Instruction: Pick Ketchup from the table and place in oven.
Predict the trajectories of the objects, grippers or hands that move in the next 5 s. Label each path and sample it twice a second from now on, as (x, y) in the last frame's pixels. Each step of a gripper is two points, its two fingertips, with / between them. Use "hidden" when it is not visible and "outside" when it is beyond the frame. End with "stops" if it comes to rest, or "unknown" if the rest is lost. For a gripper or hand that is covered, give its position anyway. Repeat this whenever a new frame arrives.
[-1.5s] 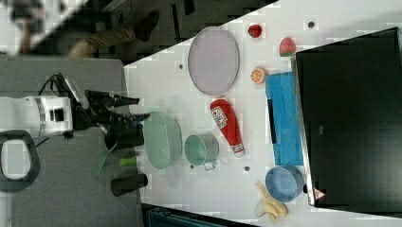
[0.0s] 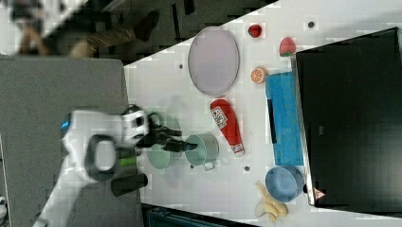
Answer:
red ketchup bottle: (227, 125) (227, 125) (227, 125) (223, 119) (216, 119) (207, 121) (231, 108) (255, 100) (282, 102) (308, 105) hidden
black robot gripper: (182, 133)/(197, 146) (205, 127)/(215, 127) (214, 118)/(227, 117) (218, 125)/(232, 124) (213, 129)/(225, 128) (204, 130)/(213, 130) (225, 120)/(233, 119) (248, 113)/(255, 112) (274, 115)/(281, 113) (299, 116)/(305, 115) (294, 117)/(301, 116)

